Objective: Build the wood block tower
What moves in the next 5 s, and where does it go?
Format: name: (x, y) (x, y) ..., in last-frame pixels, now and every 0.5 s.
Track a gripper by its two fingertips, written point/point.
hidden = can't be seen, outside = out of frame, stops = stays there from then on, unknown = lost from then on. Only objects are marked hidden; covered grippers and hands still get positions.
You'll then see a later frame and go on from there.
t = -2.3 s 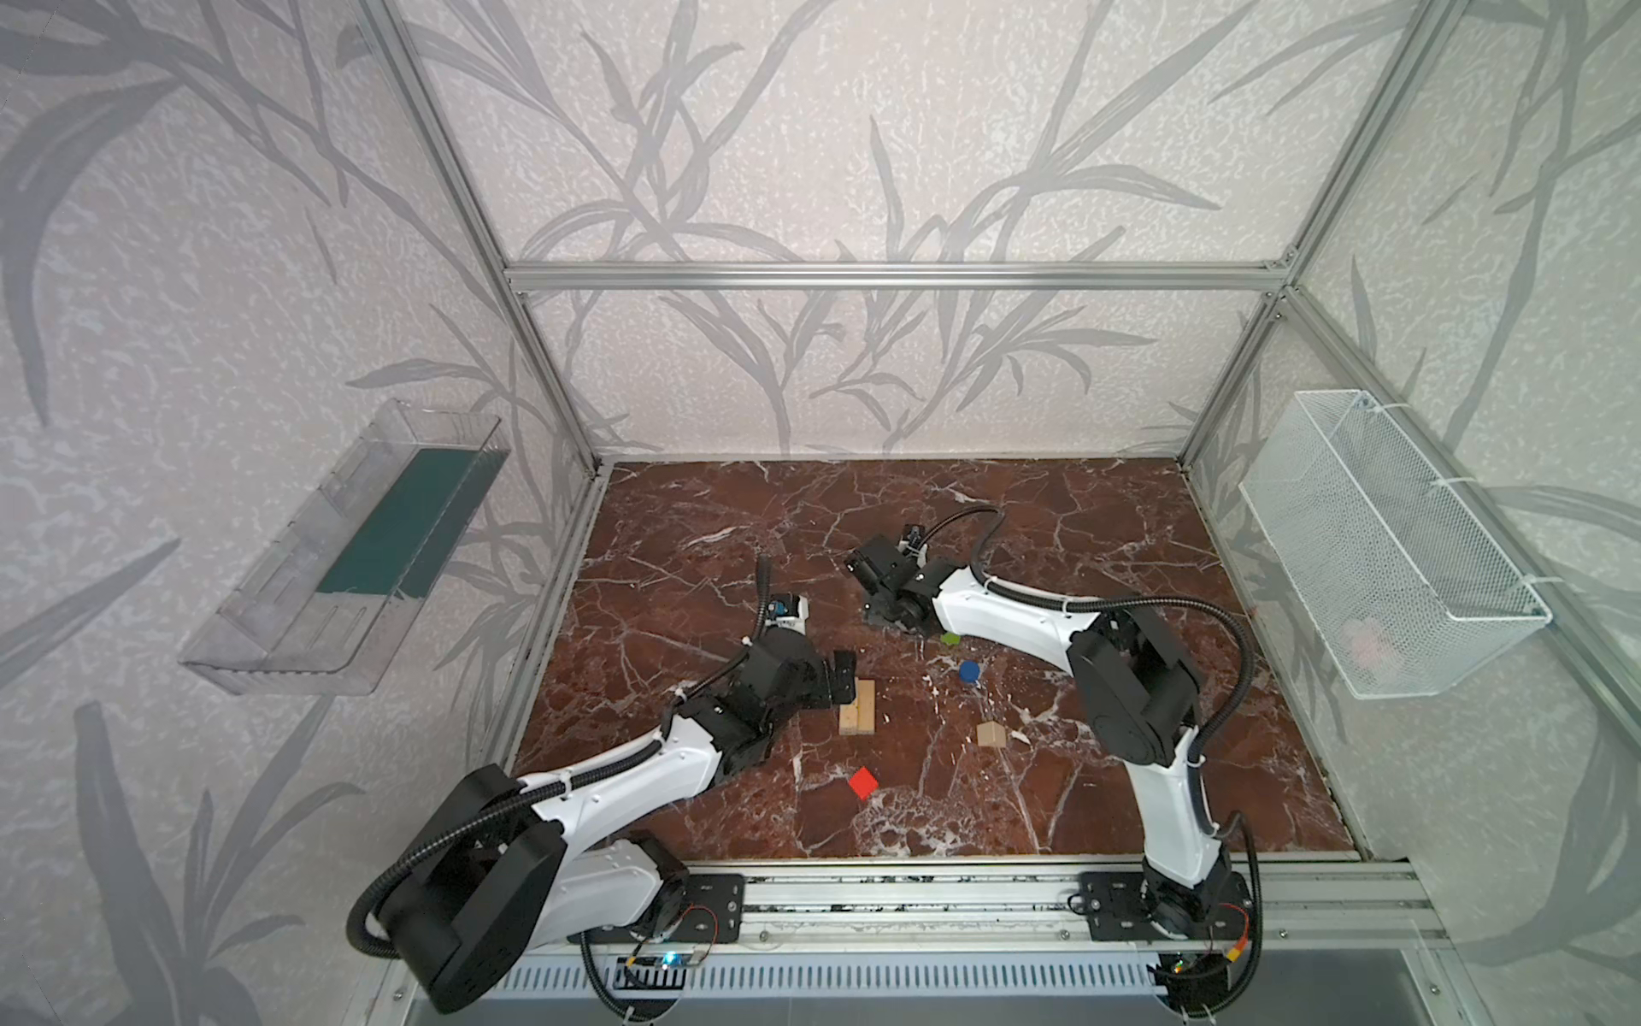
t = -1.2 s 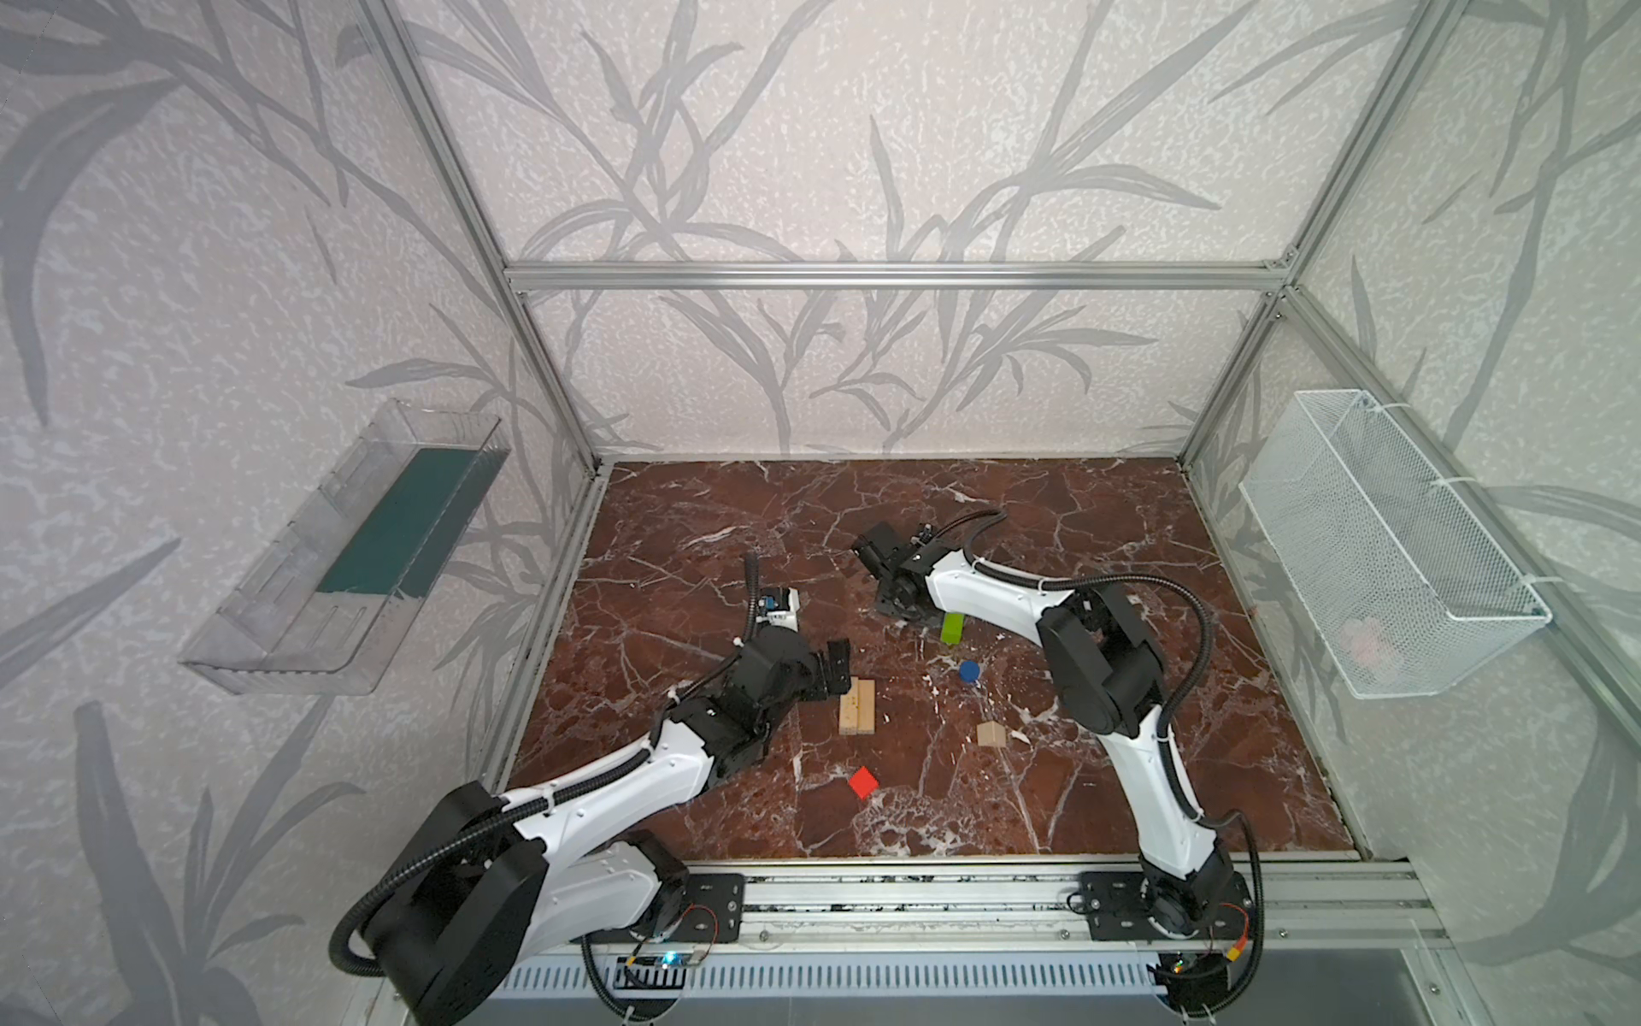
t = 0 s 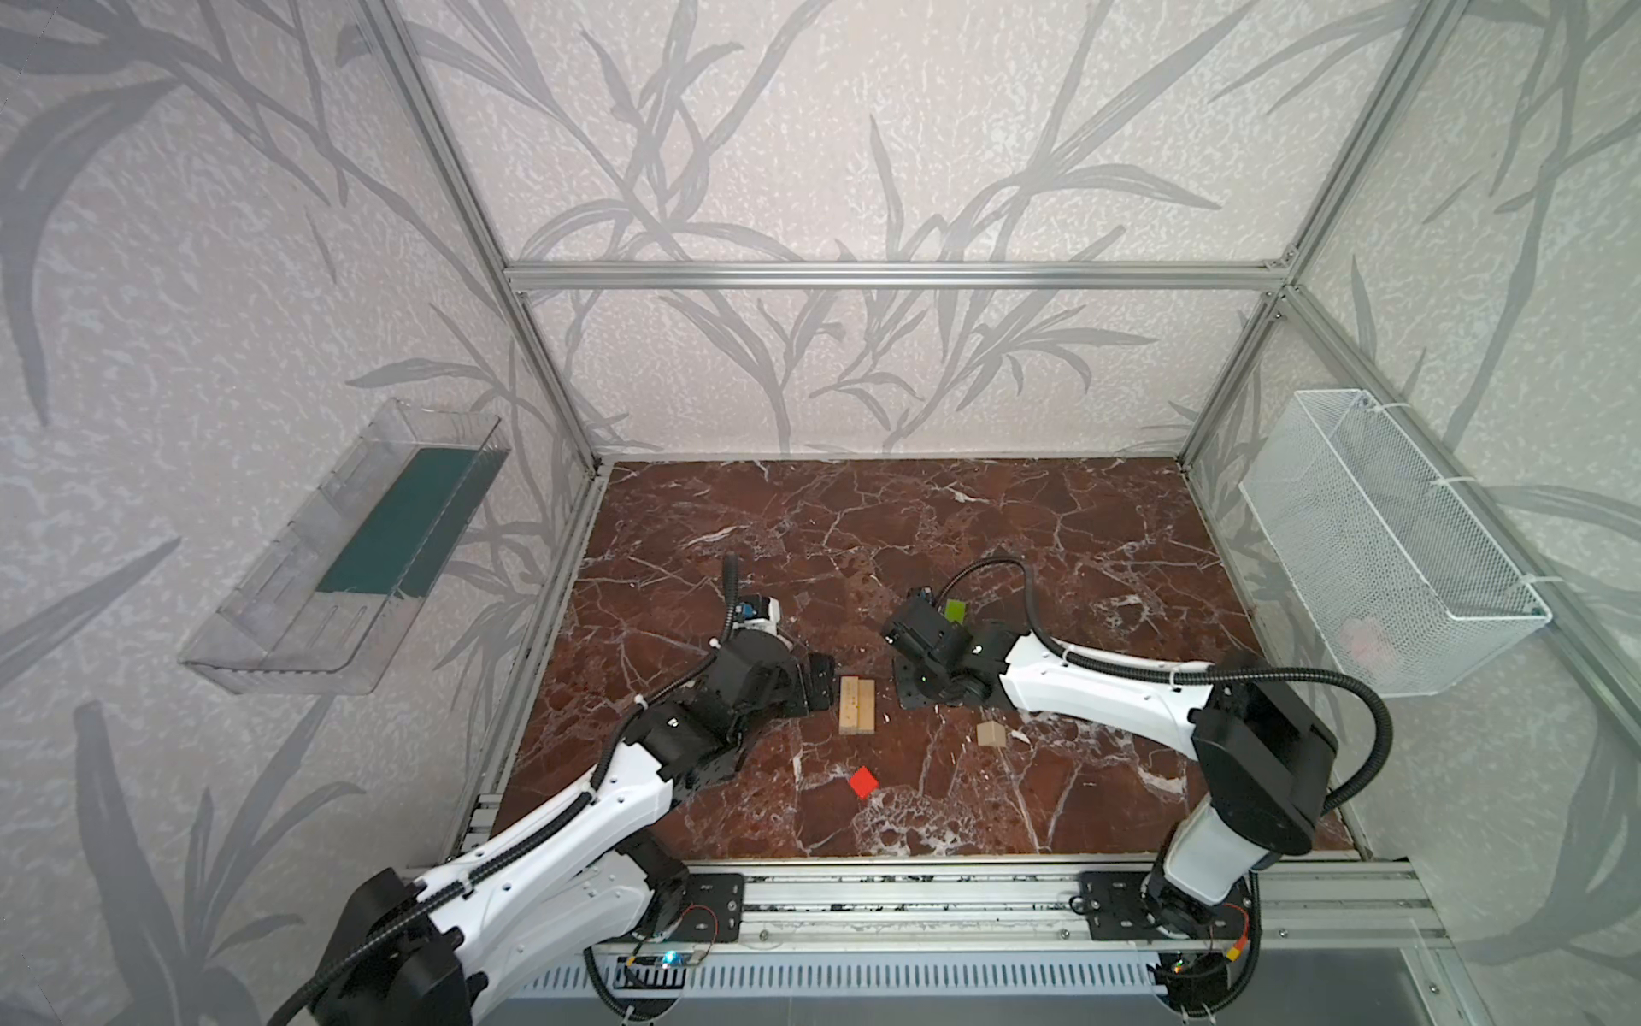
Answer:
robot's left gripper: (769, 667)/(832, 662) (747, 710)/(813, 703) stops
robot's right gripper: (904, 681)/(921, 678) (880, 706)/(897, 703) (866, 716)/(883, 715) (865, 711)/(882, 710) (862, 711)/(882, 710) (861, 712)/(882, 711) (861, 711)/(881, 710) (860, 710)/(877, 709) (860, 711)/(880, 710) (862, 708)/(881, 708) (873, 733)/(890, 732)

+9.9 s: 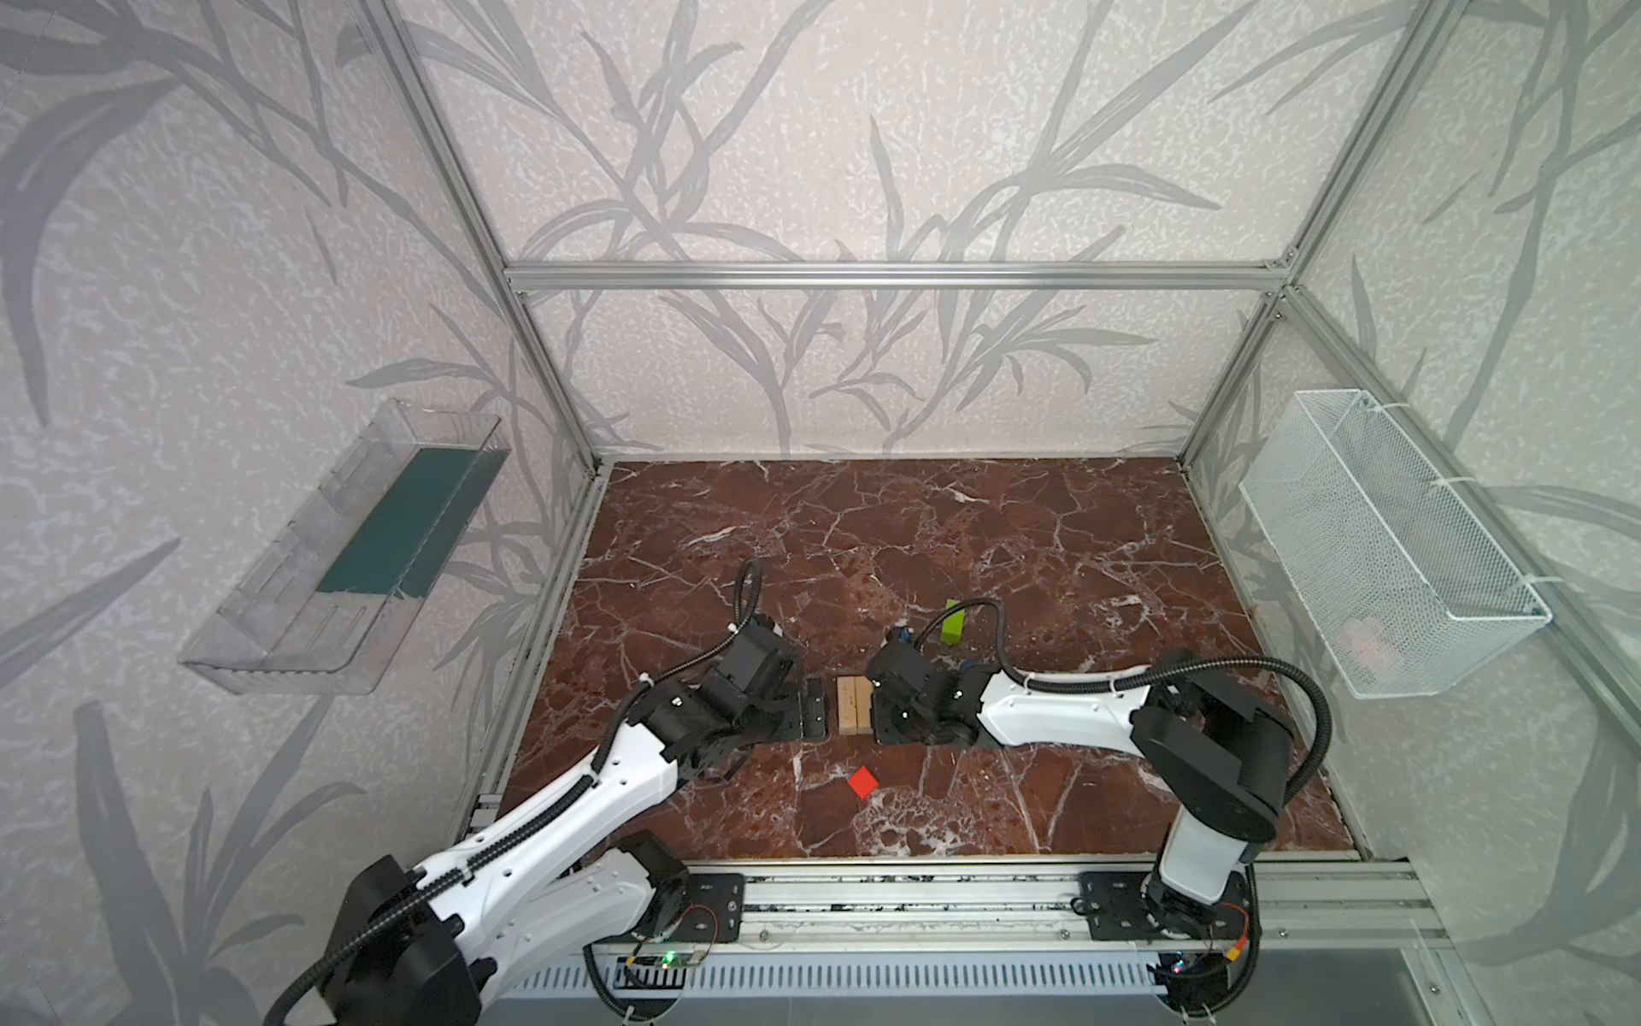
robot's left gripper: (761, 710)/(827, 704) (761, 710)/(827, 704) (761, 710)/(826, 704) (755, 697)/(822, 692) (745, 669)/(811, 661) (749, 660)/(801, 652) (747, 663)/(789, 656) (746, 656)/(777, 649) (759, 659)/(781, 654) (764, 660)/(779, 657) (774, 657)/(789, 654)
robot's right gripper: (875, 720)/(886, 719) (874, 720)/(885, 719) (873, 717)/(884, 716) (896, 684)/(914, 681) (887, 698)/(922, 671) (878, 720)/(916, 671) (881, 712)/(922, 664) (883, 708)/(926, 660) stops

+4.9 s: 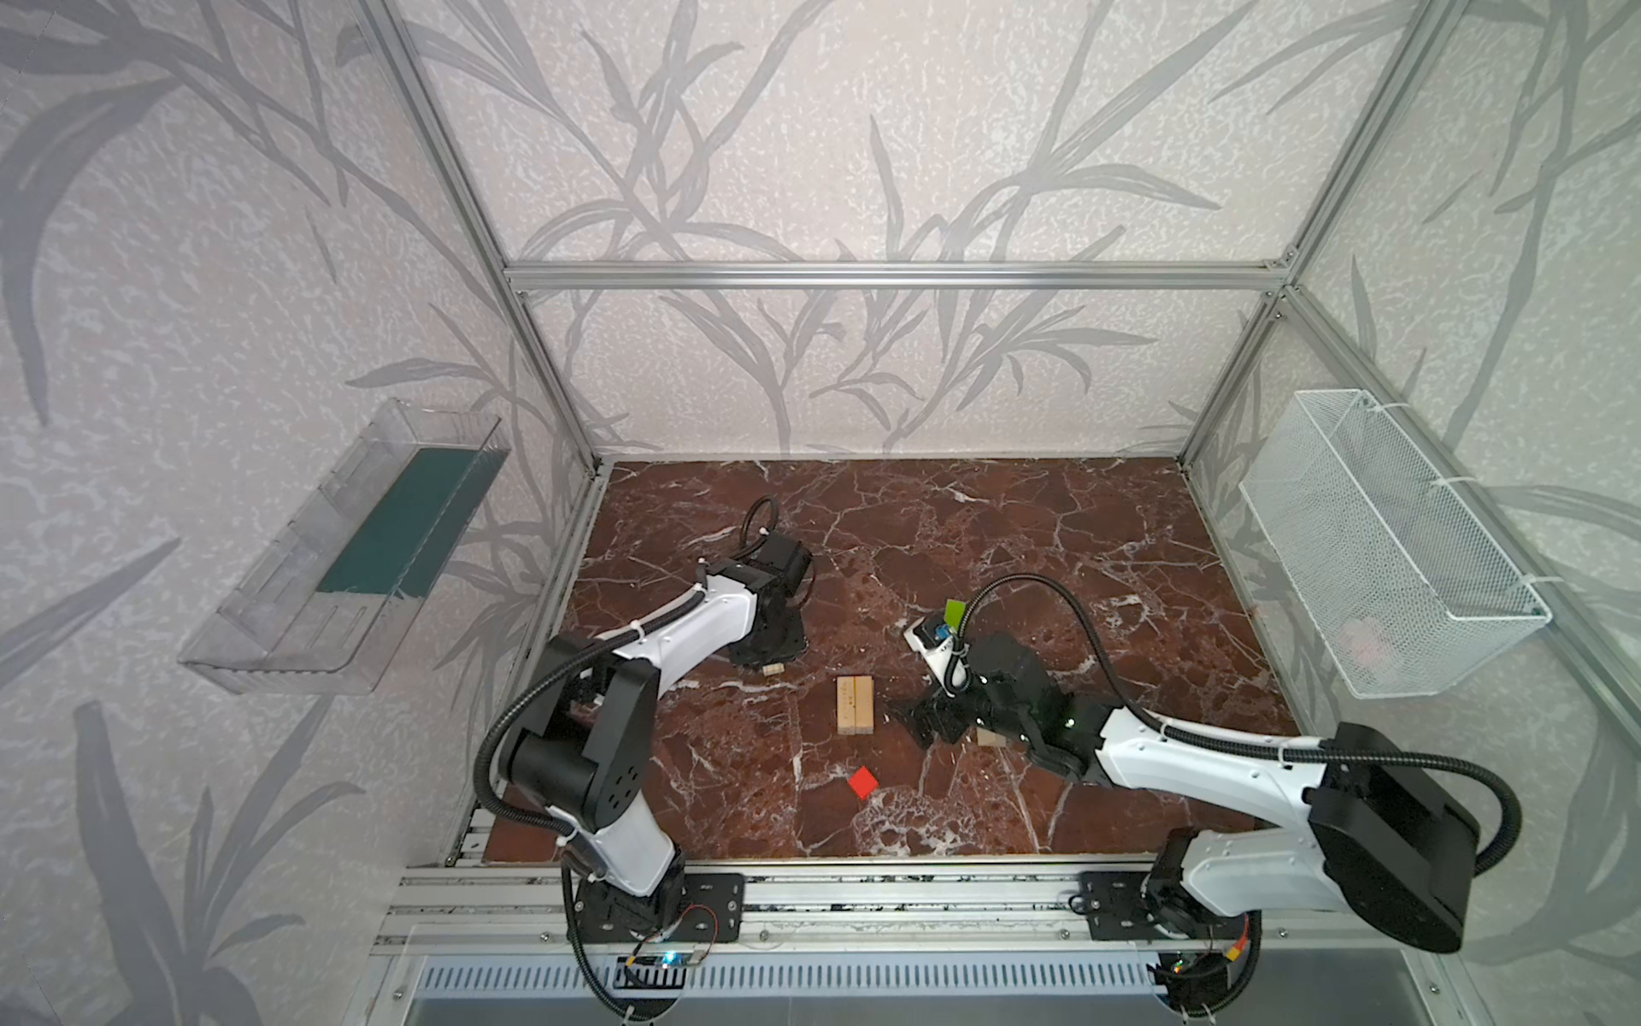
small natural wood block: (772, 657) hidden hidden hidden hidden hidden hidden hidden (854, 703) stops
robot's left gripper: (767, 657)/(782, 654) (808, 679)/(824, 679) (834, 702)/(851, 701) (847, 700)/(862, 700) stops

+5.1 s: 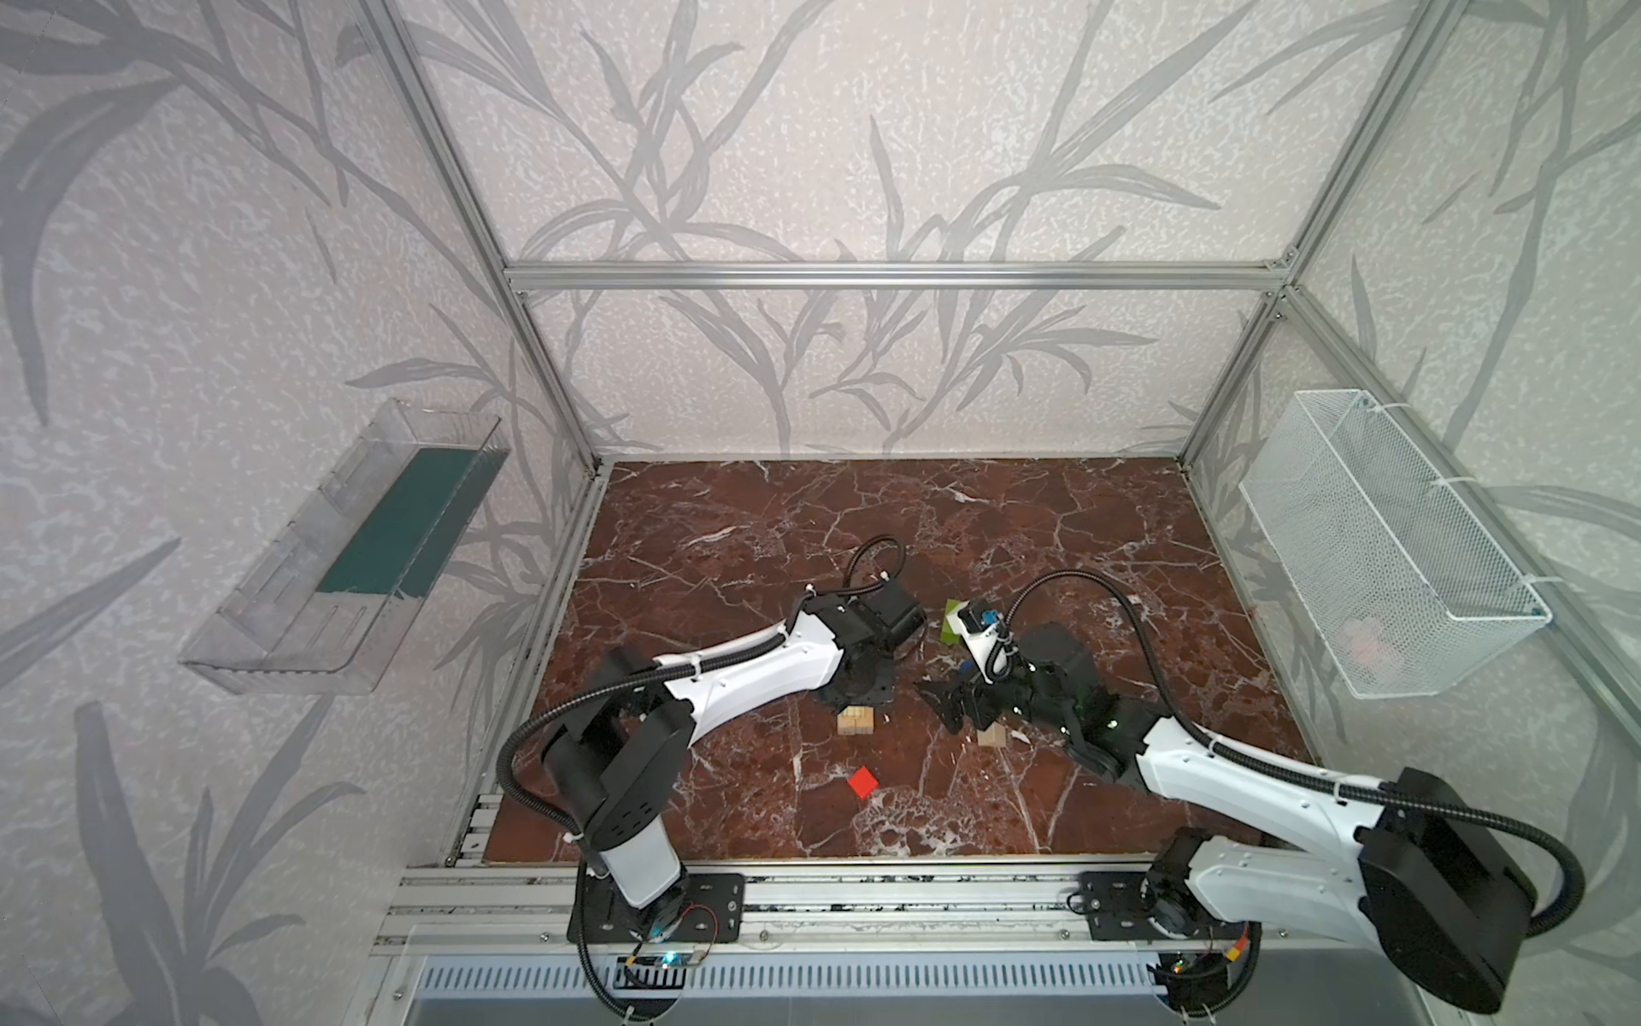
robot's left gripper: (845, 691)/(872, 691) (821, 667)/(872, 667) (810, 666)/(876, 673) (827, 643)/(891, 654) (816, 646)/(881, 654) (809, 649)/(874, 655) (808, 650)/(872, 654) (808, 651)/(871, 653) (789, 657)/(853, 655) (754, 689)/(818, 684) (730, 710)/(796, 702)
robot's right gripper: (915, 685)/(959, 644) (935, 667)/(989, 638) (943, 632)/(1007, 633) (925, 619)/(980, 626) (936, 615)/(973, 618) (942, 624)/(966, 625) (946, 623)/(967, 622) (945, 623)/(965, 621) (928, 617)/(948, 614) (886, 657)/(908, 655) (848, 679)/(871, 678)

